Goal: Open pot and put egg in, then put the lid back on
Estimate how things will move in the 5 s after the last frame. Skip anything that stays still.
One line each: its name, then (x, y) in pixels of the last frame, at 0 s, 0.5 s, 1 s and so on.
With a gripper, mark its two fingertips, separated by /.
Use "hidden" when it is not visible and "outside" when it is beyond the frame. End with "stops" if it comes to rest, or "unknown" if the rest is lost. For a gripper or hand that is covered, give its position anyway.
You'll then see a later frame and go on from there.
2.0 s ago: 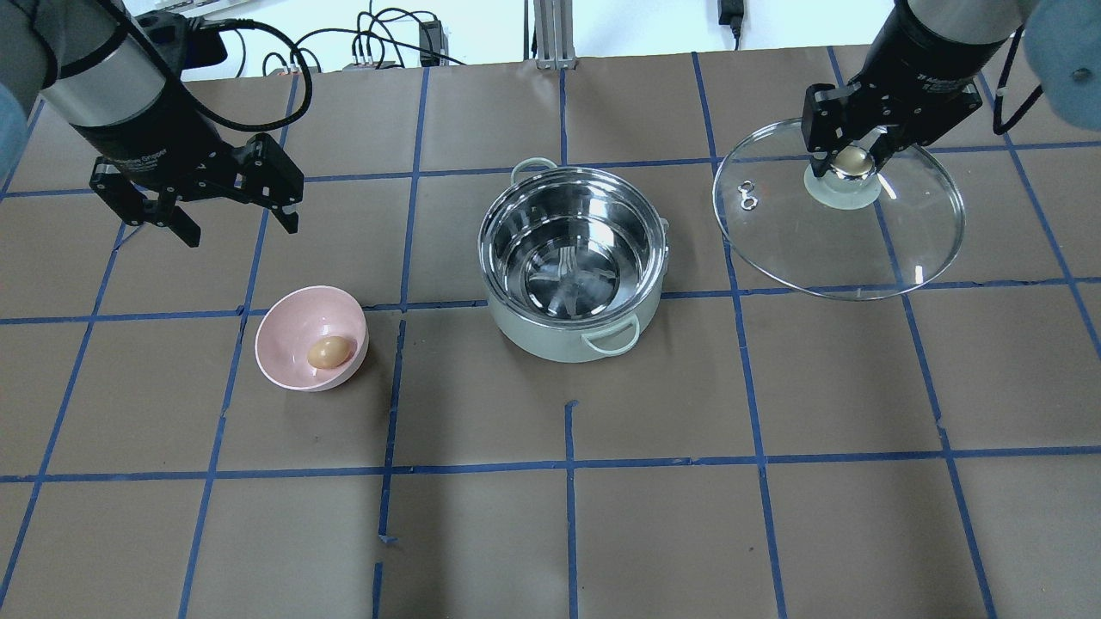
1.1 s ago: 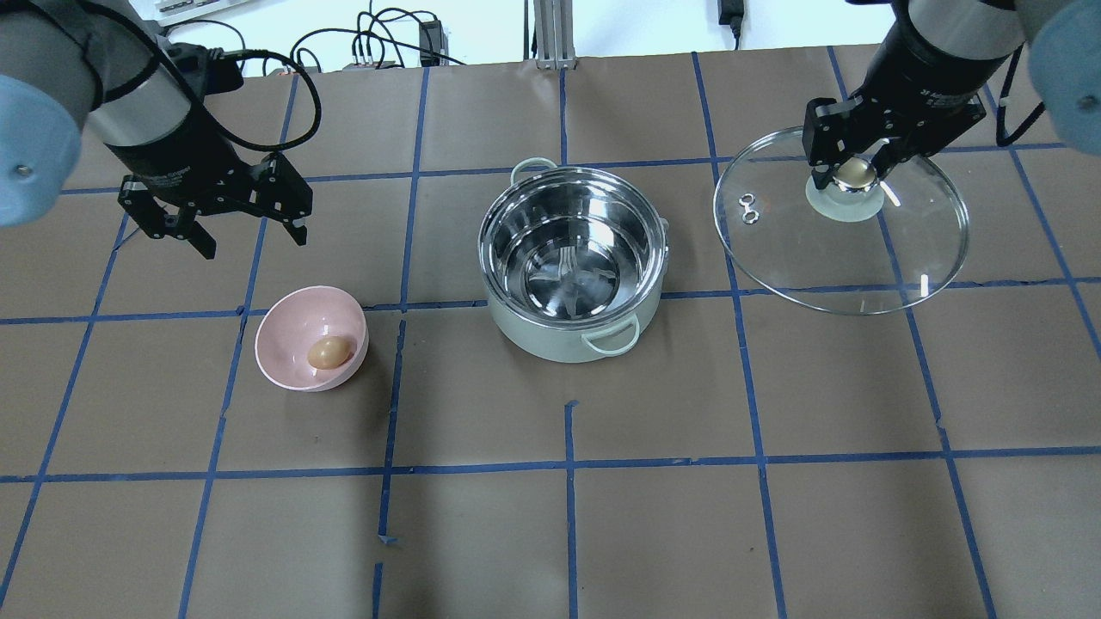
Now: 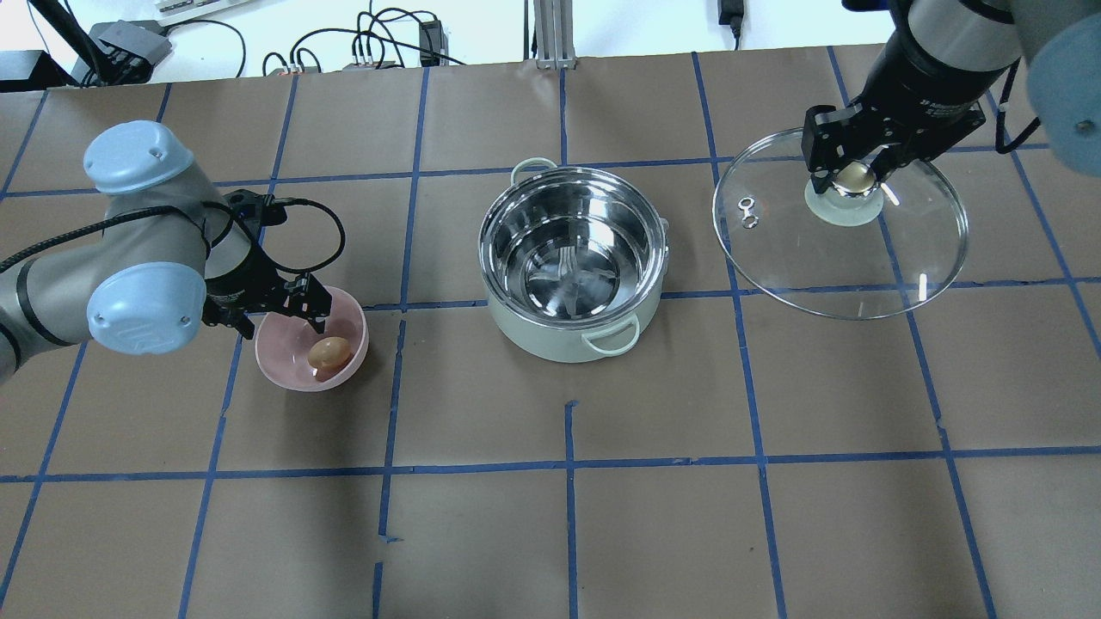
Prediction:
robot's left gripper: (254, 332)/(319, 326) (259, 321)/(321, 322) (273, 335)/(329, 350) (282, 342)/(333, 364) (286, 337)/(335, 363) (299, 329)/(339, 366) (303, 319)/(336, 361) (303, 320)/(334, 362) (306, 324)/(333, 362) (309, 330)/(331, 360) (313, 335)/(328, 356)

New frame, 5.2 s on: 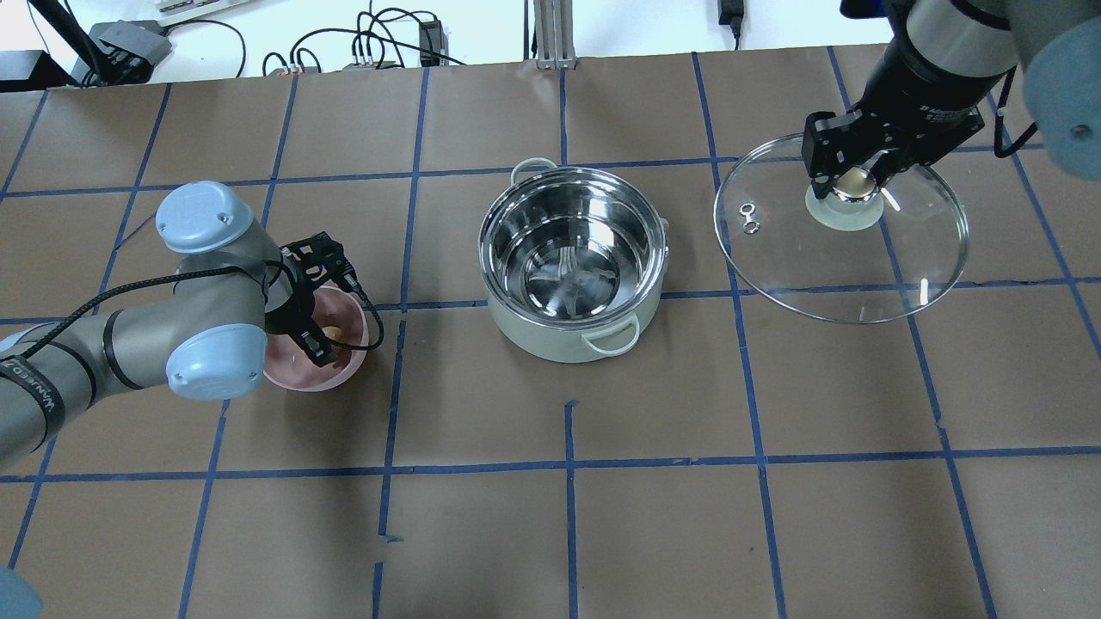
brown egg: (332, 342) (327, 328) (326, 297) (369, 243) (418, 205) (477, 207) (520, 229) (525, 243) (530, 257) (526, 263) (518, 265)
robot's left gripper: (313, 335)/(328, 356) (309, 323)/(326, 344) (312, 291)/(334, 309) (350, 218)/(379, 227) (431, 198)/(464, 201) (485, 206)/(519, 209) (505, 225)/(538, 228) (512, 243)/(545, 246) (511, 250)/(543, 254) (495, 238)/(556, 246) (444, 199)/(512, 206)

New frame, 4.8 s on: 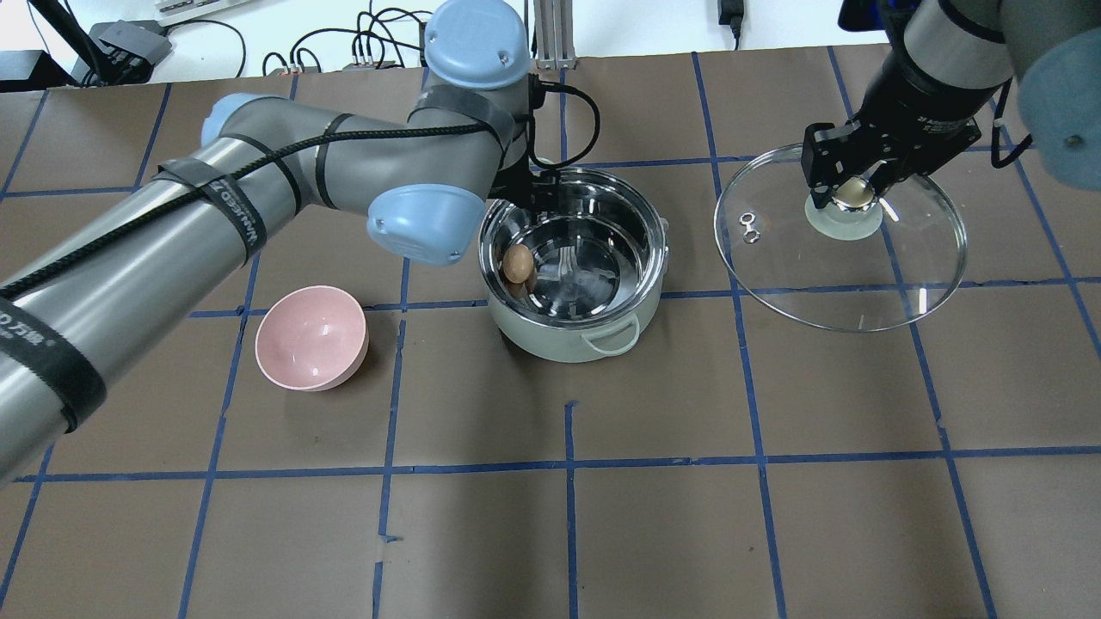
glass pot lid: (841, 237) (810, 234) (727, 222) (585, 207) (564, 231) (568, 241) stops
robot's left gripper: (468, 211)/(533, 219) (378, 191)/(452, 190) (264, 197)/(351, 191) (240, 199)/(331, 194) (210, 190)/(303, 183) (158, 186)/(253, 179) (158, 188)/(252, 180) (160, 194)/(255, 185) (165, 194)/(259, 185) (169, 185)/(262, 176) (167, 183)/(260, 175)
robot's right gripper: (811, 205)/(858, 202) (777, 200)/(824, 199) (633, 170)/(677, 171) (563, 173)/(602, 176) (536, 198)/(575, 202) (544, 205)/(582, 209) stops

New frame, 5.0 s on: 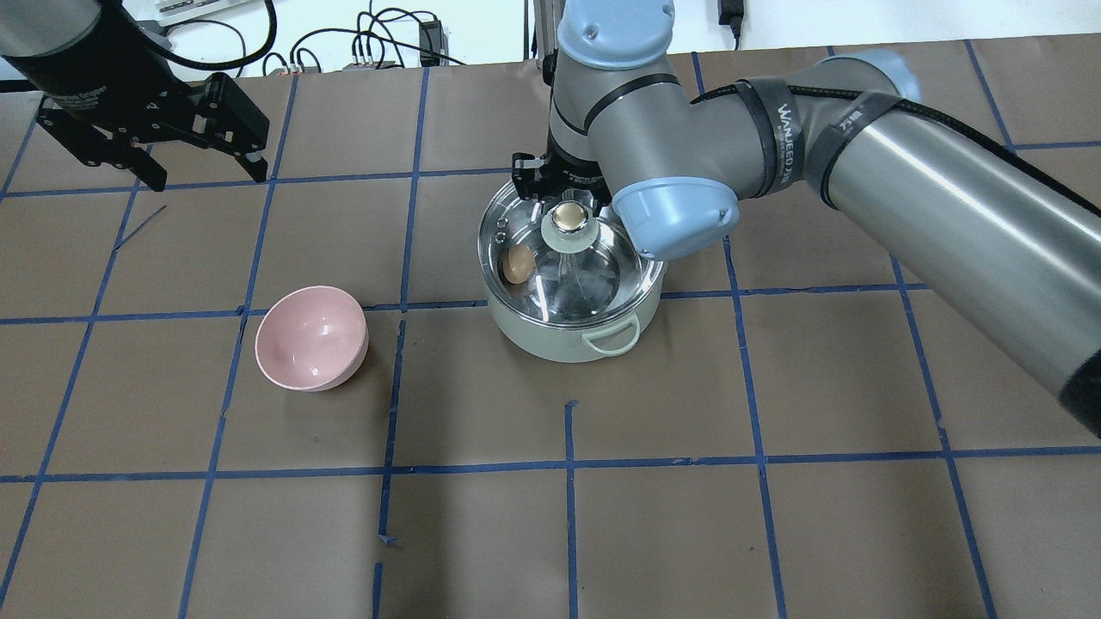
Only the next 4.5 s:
robot's right gripper: (542, 204)/(589, 209) (556, 180)/(605, 186) (621, 129)/(677, 141) (712, 127)/(782, 139) (752, 168)/(838, 166) (762, 188)/(849, 183) (772, 176)/(859, 176) (761, 179)/(846, 180) stops

